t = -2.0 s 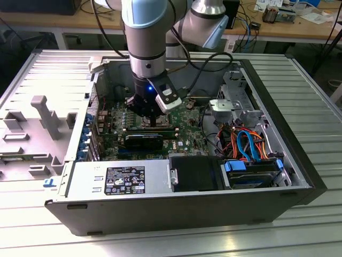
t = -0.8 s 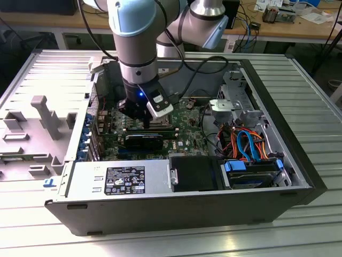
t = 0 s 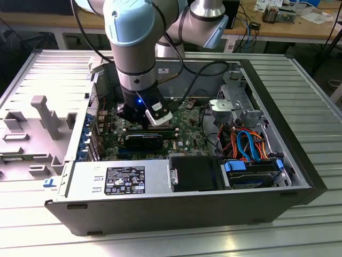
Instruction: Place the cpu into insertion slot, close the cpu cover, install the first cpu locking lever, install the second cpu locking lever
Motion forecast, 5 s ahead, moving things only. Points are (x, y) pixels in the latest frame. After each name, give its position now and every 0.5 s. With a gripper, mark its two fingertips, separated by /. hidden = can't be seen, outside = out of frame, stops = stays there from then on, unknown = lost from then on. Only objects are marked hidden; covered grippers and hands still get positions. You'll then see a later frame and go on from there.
gripper: (146, 127)/(146, 127) (146, 126)/(146, 126) (146, 123)/(146, 123) (146, 120)/(146, 120) (146, 118)/(146, 118) (145, 118)/(144, 118) (143, 118)/(143, 118) (143, 115)/(142, 115) (143, 114)/(143, 114) (145, 116)/(145, 116) (146, 117)/(146, 117)

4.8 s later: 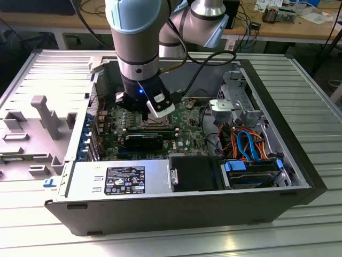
gripper: (146, 117)/(146, 117) (146, 119)/(146, 119) (146, 120)/(145, 120) (145, 121)/(144, 121) (144, 124)/(144, 124) (142, 126)/(142, 126) (141, 128)/(141, 128) stops

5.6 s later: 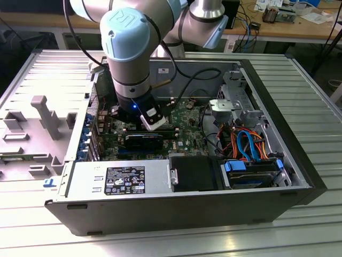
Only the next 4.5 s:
gripper: (139, 126)/(139, 126) (139, 126)/(139, 126) (139, 126)/(139, 126) (140, 124)/(139, 124) (145, 123)/(145, 123) (149, 118)/(149, 118) (151, 118)/(151, 118) (154, 120)/(154, 120) (155, 118)/(154, 118) (155, 114)/(154, 114)

